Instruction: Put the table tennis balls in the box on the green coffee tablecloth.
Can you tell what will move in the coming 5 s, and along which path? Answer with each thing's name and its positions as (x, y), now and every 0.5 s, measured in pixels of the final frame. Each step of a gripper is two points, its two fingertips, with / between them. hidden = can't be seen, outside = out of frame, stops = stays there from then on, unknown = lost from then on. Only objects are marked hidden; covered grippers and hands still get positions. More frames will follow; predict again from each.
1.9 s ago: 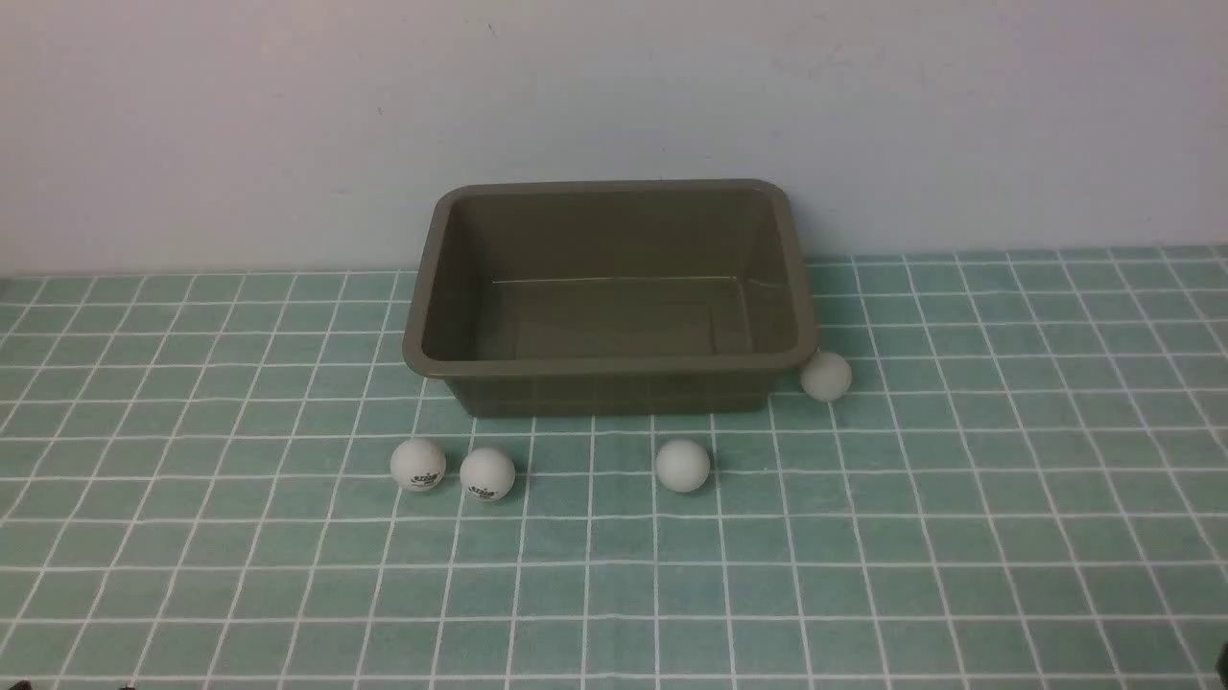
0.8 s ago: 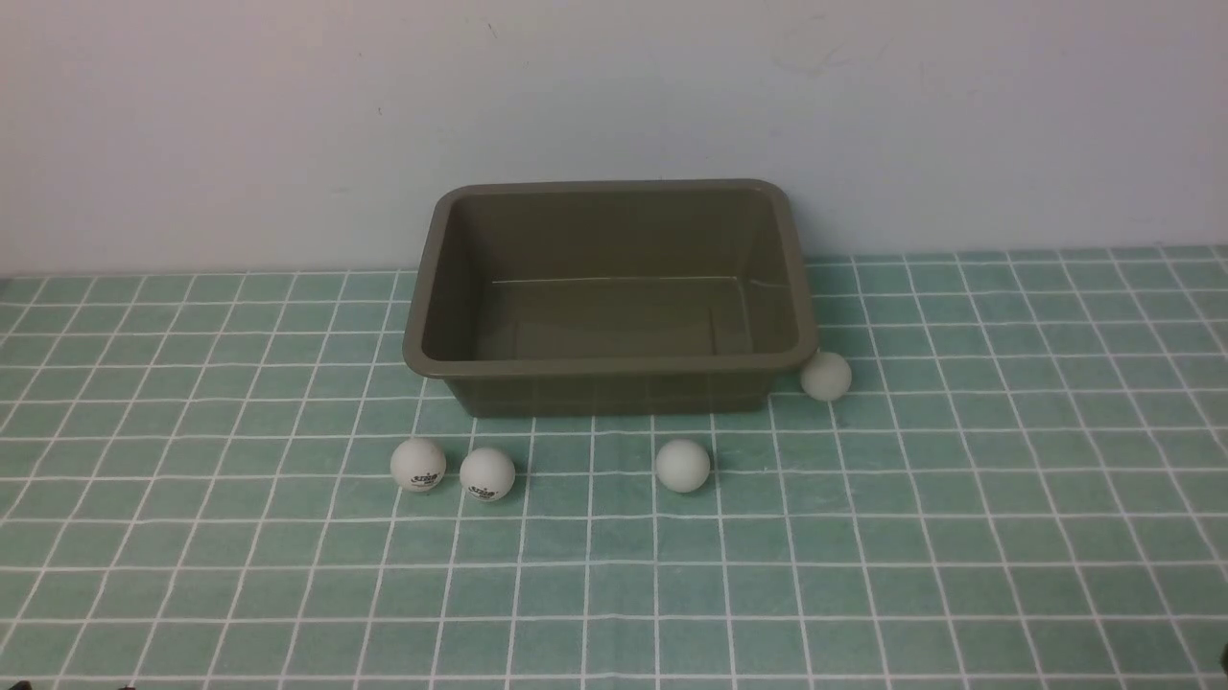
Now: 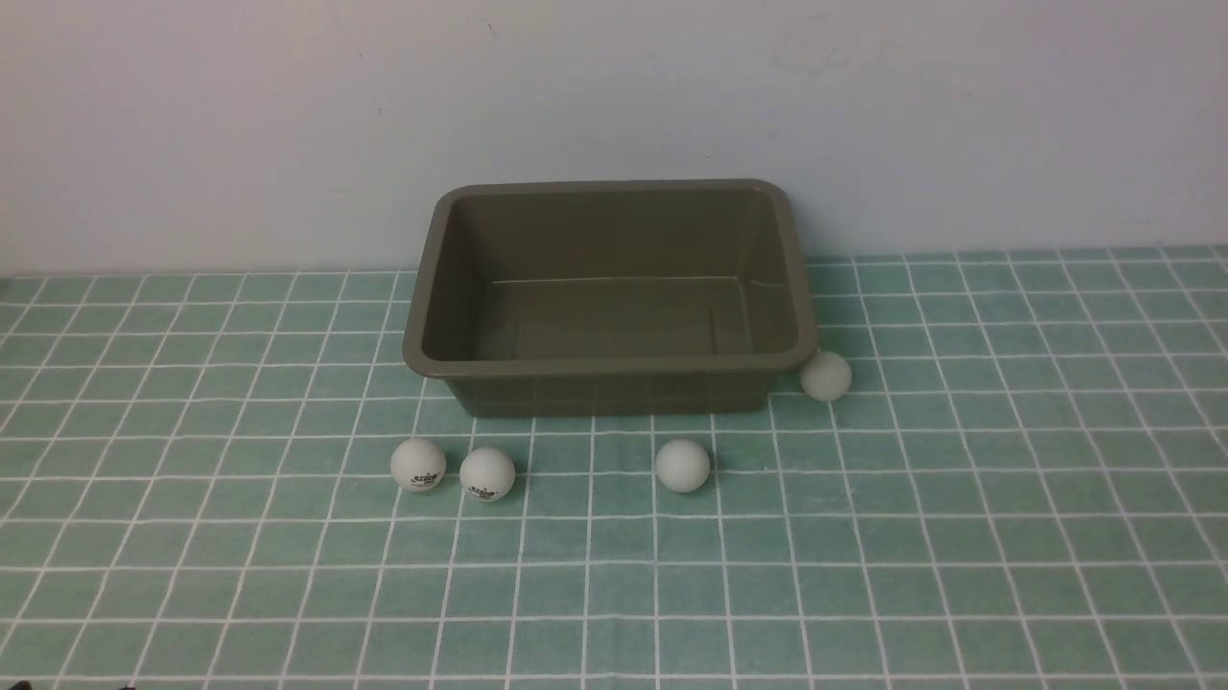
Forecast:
robot's left gripper: outside outside outside (71, 636)/(116, 614) (113, 561)/(188, 585) (101, 521)/(177, 549) outside/(80, 592) outside/(43, 429) (3, 398)/(92, 420) (10, 408)/(98, 431) (23, 435)/(108, 458)
robot's right gripper: outside outside outside outside outside outside (1176, 542)/outside (1083, 372)/(1146, 319) (970, 328)/(1006, 288) (932, 370)/(950, 323) (847, 370)/(871, 323)

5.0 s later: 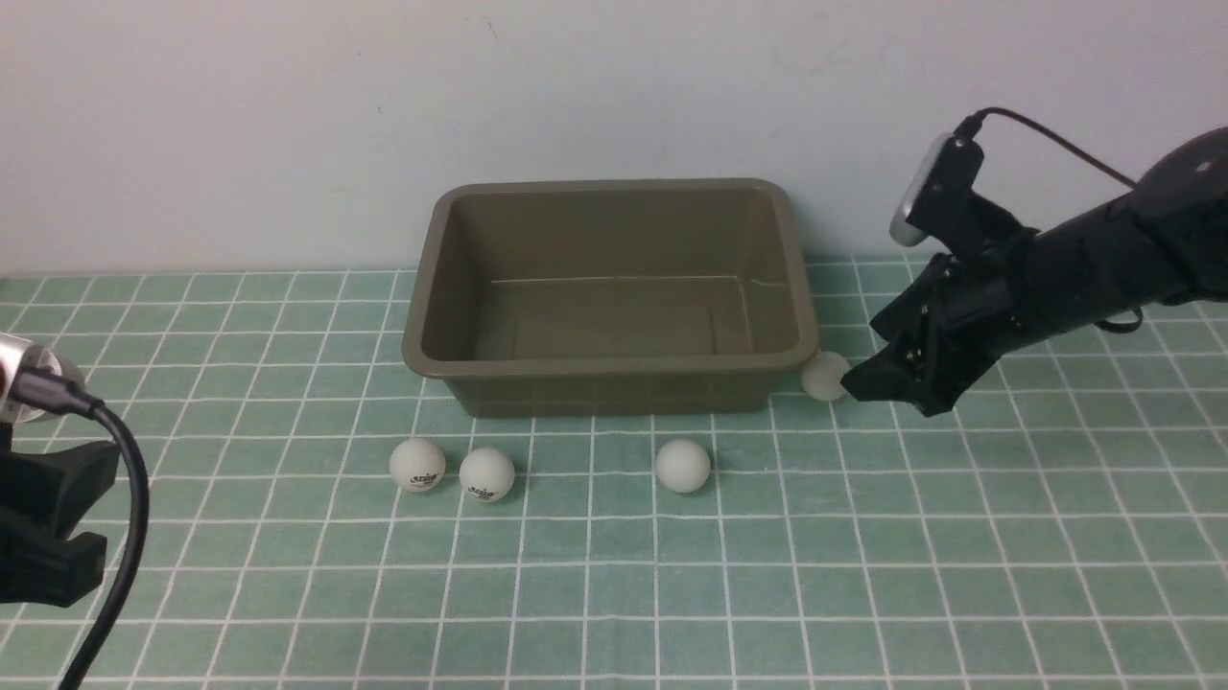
white table tennis ball: (825, 376) (825, 376) (825, 376) (825, 376) (811, 349) (788, 304) (756, 269) (690, 275) (623, 281) (566, 284) (547, 279)
robot's right gripper: (847, 370)/(871, 323) (845, 375)/(874, 331) (823, 391)/(851, 348) (806, 377)/(837, 337) (799, 370)/(828, 338) (842, 310)/(872, 286) (733, 289)/(758, 262) (747, 234)/(796, 193) (853, 48)/(913, 6) (803, 479)/(840, 447) (645, 483)/(699, 463)

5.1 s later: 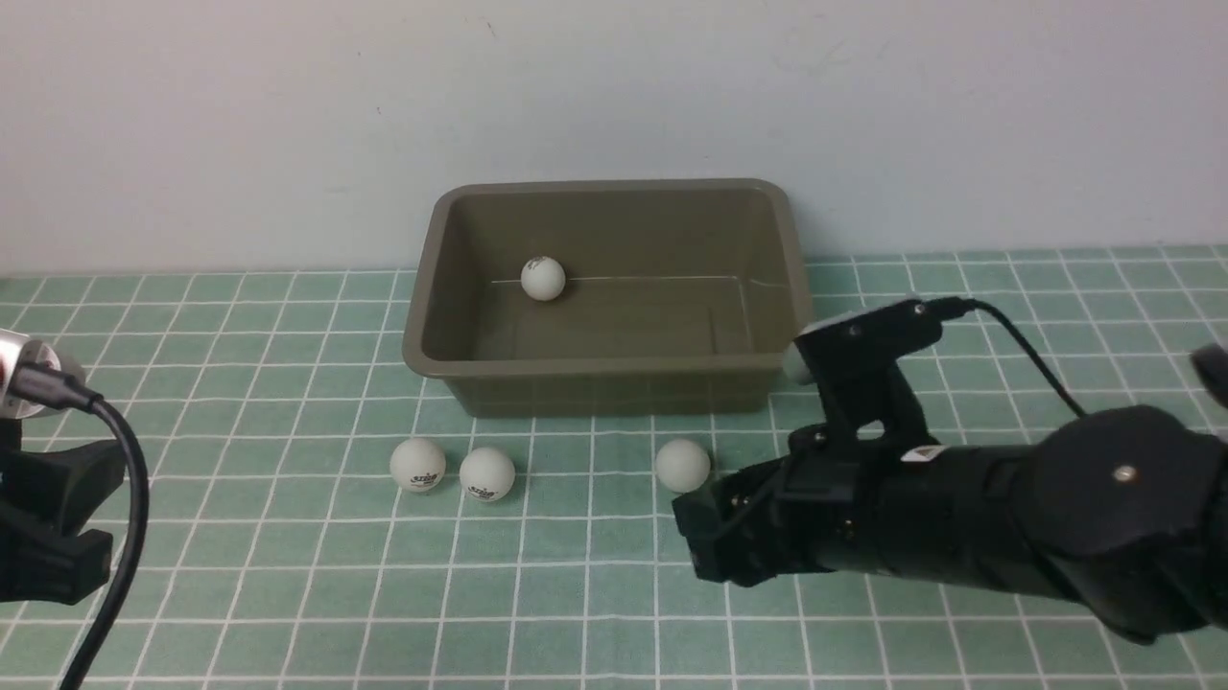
white table tennis ball: (543, 278) (572, 284) (608, 282) (646, 283) (677, 280) (668, 281) (658, 282) (643, 284) (652, 282) stops
white table tennis ball: (683, 466) (683, 466) (662, 450) (634, 429) stops
robot's left gripper: (32, 436)/(116, 458) (33, 439)/(117, 461) (37, 448)/(121, 470) (38, 448)/(121, 471) (48, 461)/(129, 484) (67, 471)/(147, 493) (98, 488)/(173, 510) (161, 461)/(229, 483) (279, 447)/(328, 465) (336, 419)/(384, 448) (382, 424)/(427, 447)
robot's right gripper: (632, 477)/(691, 455) (614, 473)/(677, 455) (621, 475)/(684, 458) (624, 471)/(687, 454) (600, 479)/(662, 459) (578, 355)/(638, 320) (814, 393)/(843, 338) outside outside outside outside

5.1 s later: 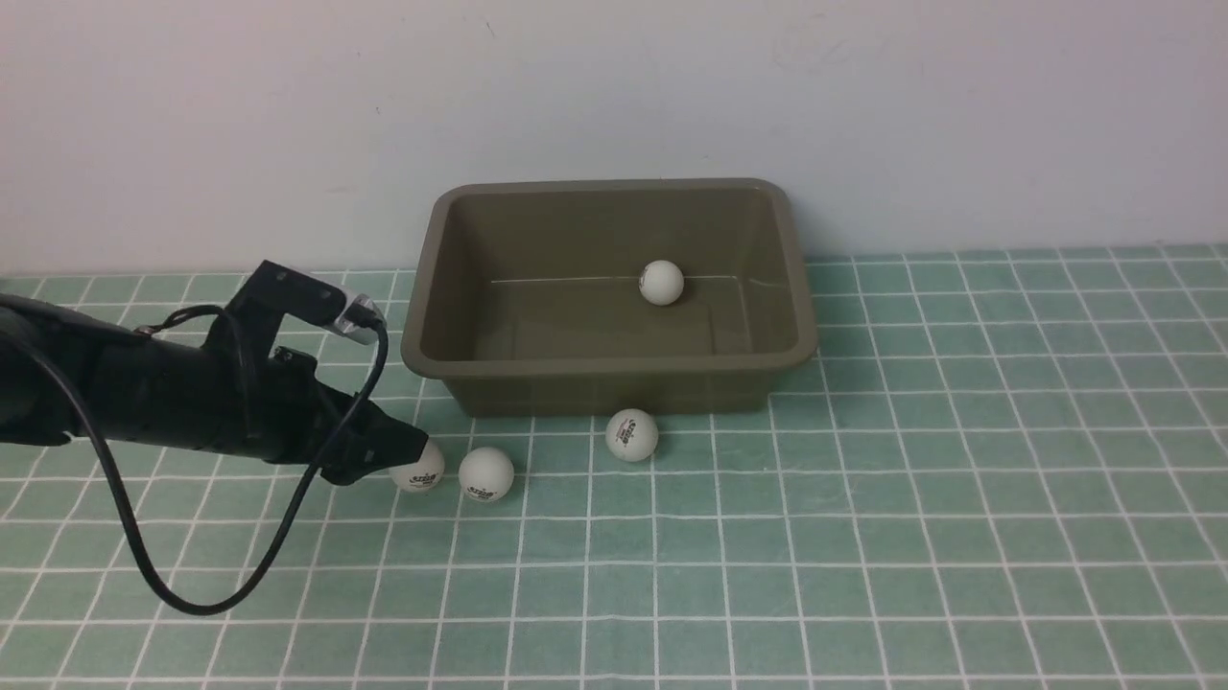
white table tennis ball: (418, 464) hidden hidden (468, 300) (494, 320) hidden (568, 383) (572, 381) (563, 380) (555, 381) hidden
white table tennis ball: (487, 473) (508, 460) (530, 445) (538, 436) (528, 443) (513, 450) stops
robot's left gripper: (388, 427)/(432, 452) (401, 440)/(439, 463) (418, 392)/(451, 412) (465, 260)/(496, 281) (491, 263)/(526, 286) (403, 231)/(443, 253) (332, 359)/(344, 363) (422, 490)/(432, 493) (458, 462)/(484, 472) (465, 449)/(522, 472) (460, 475)/(522, 494)

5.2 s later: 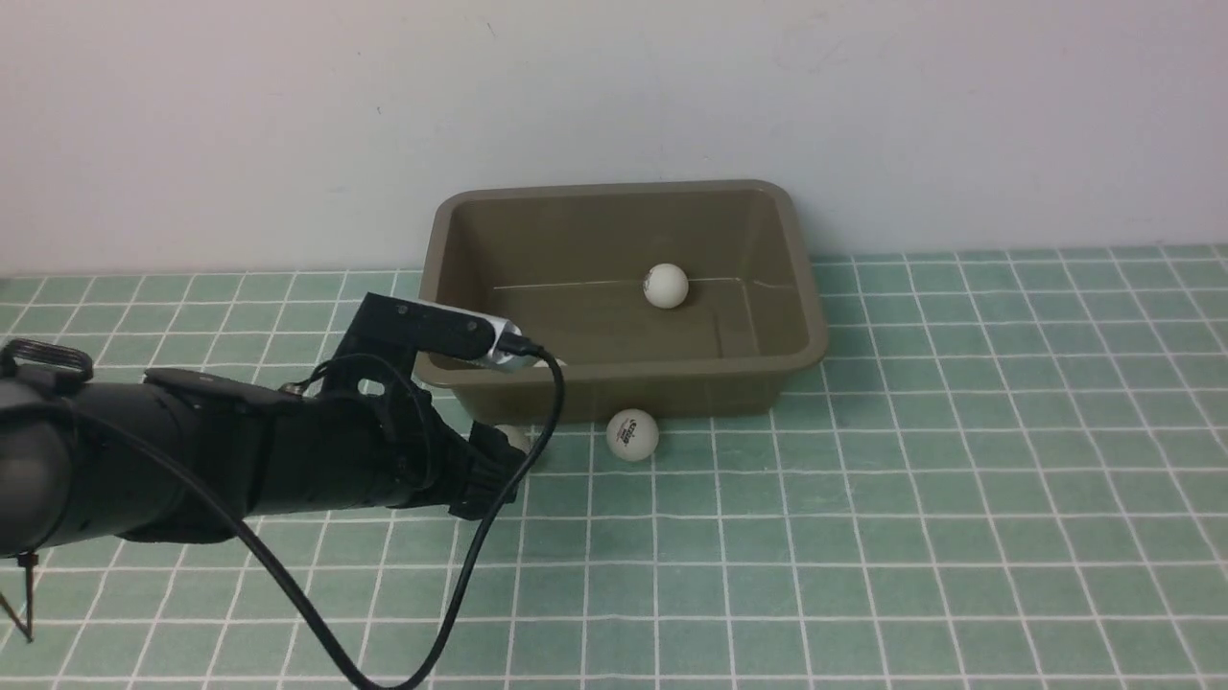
white table tennis ball: (505, 450) (505, 450) (505, 450) (526, 452) (557, 453) (572, 458) (569, 462) (566, 468) (562, 471) (562, 471) hidden
robot's left gripper: (470, 483)/(530, 507) (487, 446)/(545, 471) (496, 455)/(537, 474) (535, 448)/(536, 448) (539, 432)/(539, 432) (580, 489)/(581, 489) (539, 485)/(608, 494) (506, 463)/(574, 460) (544, 443)/(610, 444) (531, 454)/(597, 458) (543, 463)/(584, 468)

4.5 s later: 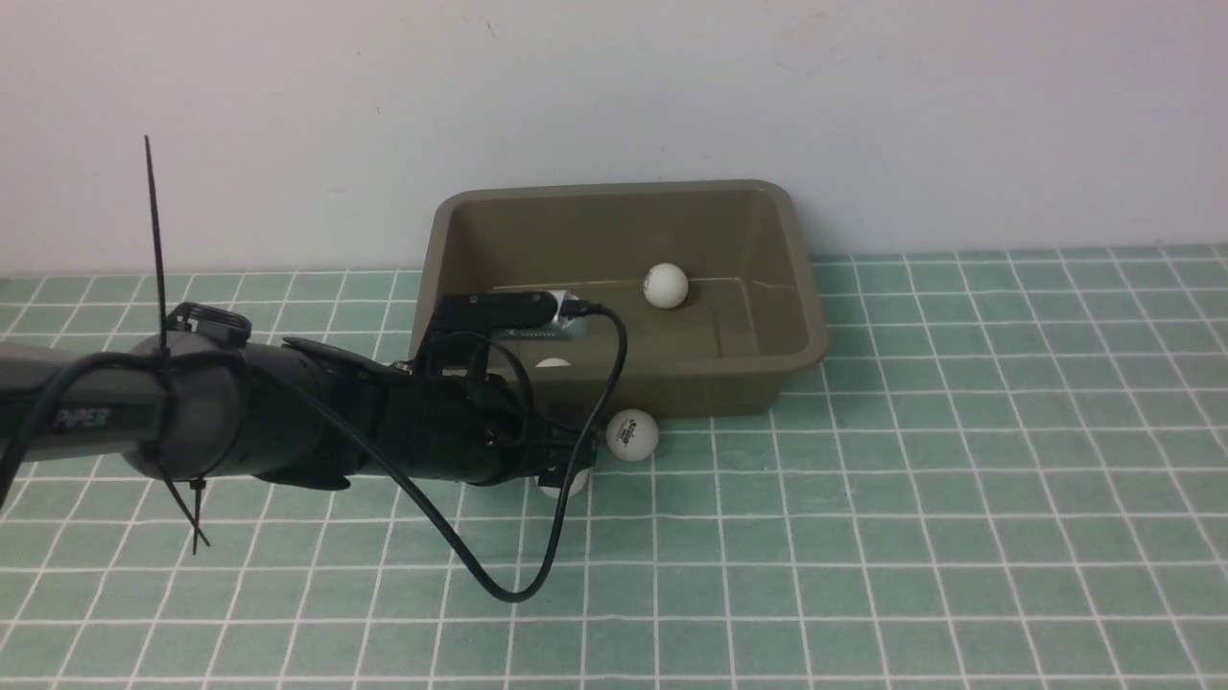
white table tennis ball: (562, 471) hidden hidden (629, 297) hidden hidden hidden (642, 282) stops
robot's left gripper: (531, 454)/(597, 458) (543, 463)/(584, 468) (634, 396)/(673, 406) (560, 265)/(598, 287) (547, 191)/(602, 215) (615, 488)/(653, 507) outside (648, 564)/(689, 584) (604, 472)/(644, 484) (596, 466)/(647, 487) (621, 469)/(694, 492)

